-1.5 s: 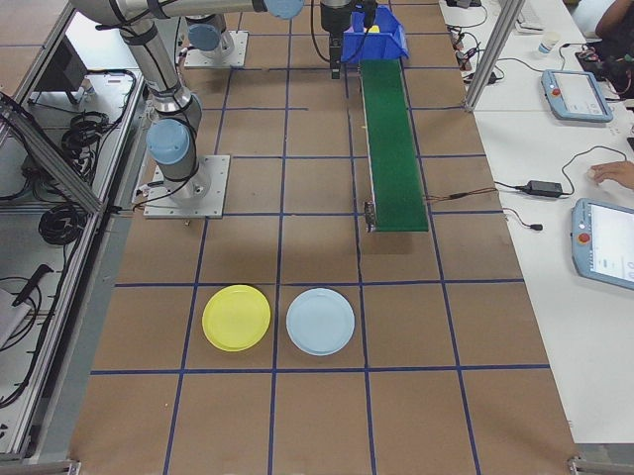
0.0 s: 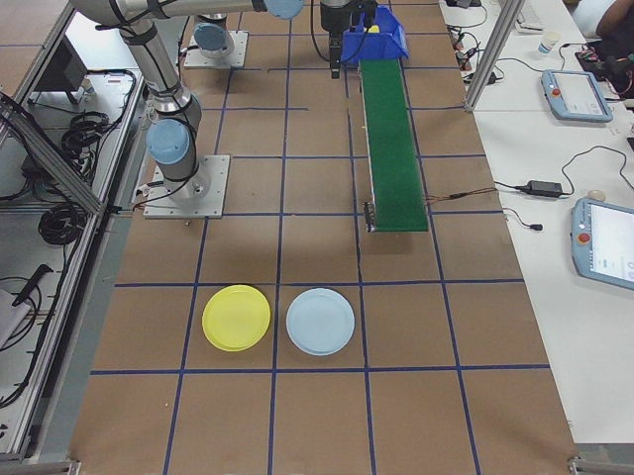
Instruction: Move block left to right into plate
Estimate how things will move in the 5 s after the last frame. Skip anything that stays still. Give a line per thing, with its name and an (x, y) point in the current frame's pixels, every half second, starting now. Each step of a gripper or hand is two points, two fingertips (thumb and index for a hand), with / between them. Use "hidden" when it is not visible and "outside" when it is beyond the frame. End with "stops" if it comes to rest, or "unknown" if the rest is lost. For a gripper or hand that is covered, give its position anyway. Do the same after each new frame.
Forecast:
small round beige object: (595, 197) (595, 197) (594, 197) (597, 190) (601, 181) (605, 172) (598, 169) (590, 166) (583, 163) stops
human hand: outside outside (599, 187)/(597, 194) (601, 181)/(601, 189) (603, 172)/(605, 182) (605, 164)/(609, 175) outside outside outside outside (621, 193)/(612, 199)
robot's left gripper: (351, 20)/(354, 33) (349, 27)/(352, 40) (347, 38)/(348, 44) (351, 32)/(352, 36) (363, 12)/(364, 17) (370, 24)/(371, 28) (377, 44)/(378, 49) (380, 50)/(381, 61) (379, 50)/(380, 62) (377, 29)/(379, 42) (378, 13)/(382, 26)

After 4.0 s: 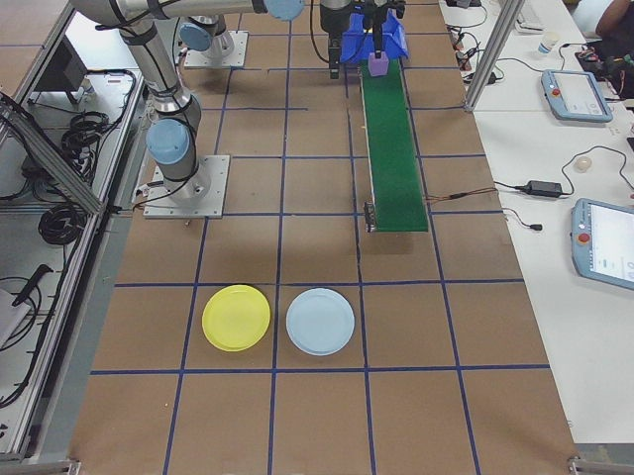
purple cube: (377, 63) (378, 69) (379, 75) (380, 81) (381, 86) (382, 92) (383, 98) (384, 104) (385, 111) (386, 118) hidden
yellow cube: hidden hidden (372, 31) (372, 31) (372, 31) (373, 28) (375, 26) (376, 26) (377, 44) hidden hidden
robot's left gripper: (379, 49)/(380, 61) (378, 28)/(379, 40) (378, 12)/(382, 26) (376, 14)/(381, 27) (374, 31)/(378, 40) (373, 38)/(374, 43) (377, 22)/(378, 26) (379, 22)/(380, 26) (379, 45)/(380, 51) (377, 57)/(379, 67) (381, 55)/(383, 70)
robot's right gripper: (336, 59)/(335, 79) (337, 59)/(335, 79) (336, 59)/(335, 79) (336, 59)/(335, 79) (336, 59)/(335, 79) (336, 59)/(335, 79) (334, 63)/(333, 82) (331, 77)/(330, 96) (341, 93)/(340, 112) (354, 107)/(353, 126) (374, 126)/(374, 148)

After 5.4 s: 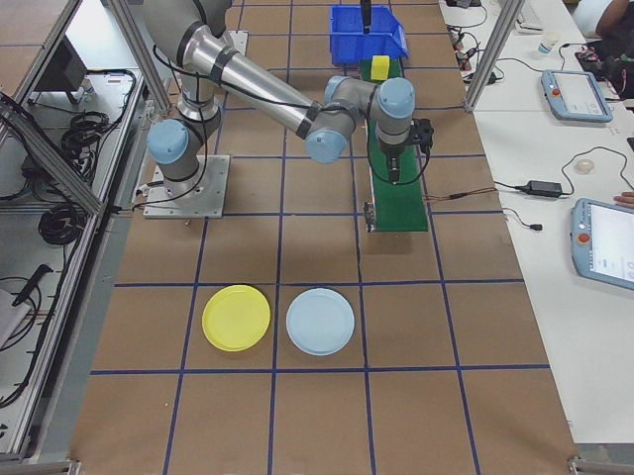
purple cube: hidden hidden hidden (391, 155) (391, 162) (392, 170) (393, 176) (393, 182) (394, 187) (394, 190) hidden
yellow cube: (379, 67) (381, 73) (382, 79) (383, 85) (384, 91) (385, 97) (386, 103) (387, 109) (388, 115) (389, 122) (389, 129)
robot's left gripper: (371, 29)/(372, 44) outside outside outside outside outside outside outside stops
robot's right gripper: (389, 150)/(391, 176) (394, 157)/(397, 184) (396, 157)/(399, 184) (393, 157)/(397, 184) (393, 156)/(397, 184) (392, 157)/(397, 185) (391, 159)/(396, 186) (391, 162)/(395, 189) (390, 178)/(392, 187) (391, 198)/(392, 206) (361, 264)/(362, 273)

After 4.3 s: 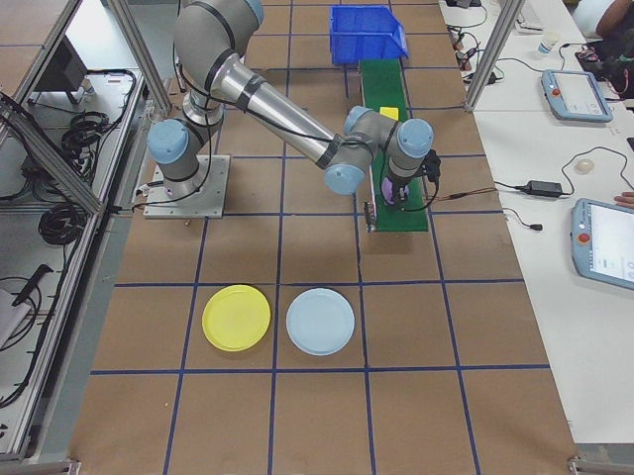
purple cube: (394, 190) hidden hidden hidden hidden (313, 318) stops
yellow cube: (388, 119) (389, 126) (390, 134) (391, 141) (392, 148) (393, 156) (394, 165) (395, 174) (396, 181) (396, 186) (383, 199)
robot's right gripper: (392, 186)/(393, 193) (377, 238)/(378, 246) (332, 297)/(333, 307) (311, 299)/(313, 331) (314, 299)/(315, 332) (352, 252)/(355, 283) (389, 189)/(386, 217) (403, 161)/(397, 188) (405, 163)/(399, 190) (397, 174)/(394, 193) (394, 185)/(392, 198)

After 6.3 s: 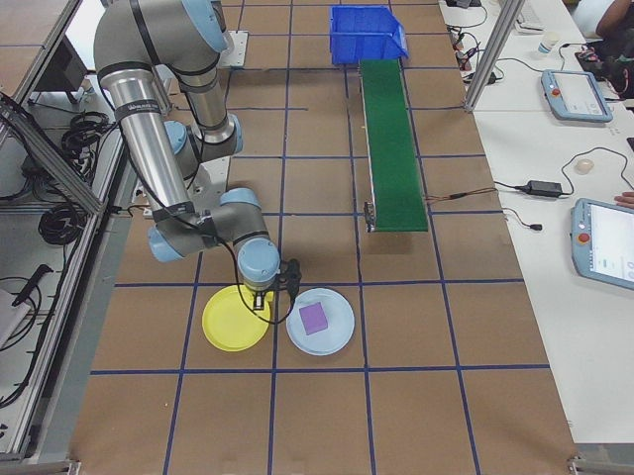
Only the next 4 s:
yellow cube: (260, 294) (250, 301) (241, 307) (232, 314) stops
robot's right gripper: (266, 276)/(265, 292) (237, 292)/(235, 323) (234, 293)/(231, 327) (251, 284)/(251, 318) (292, 226)/(289, 260) (325, 158)/(322, 187) (345, 86)/(339, 109) (342, 59)/(337, 81) (355, 55)/(351, 77)

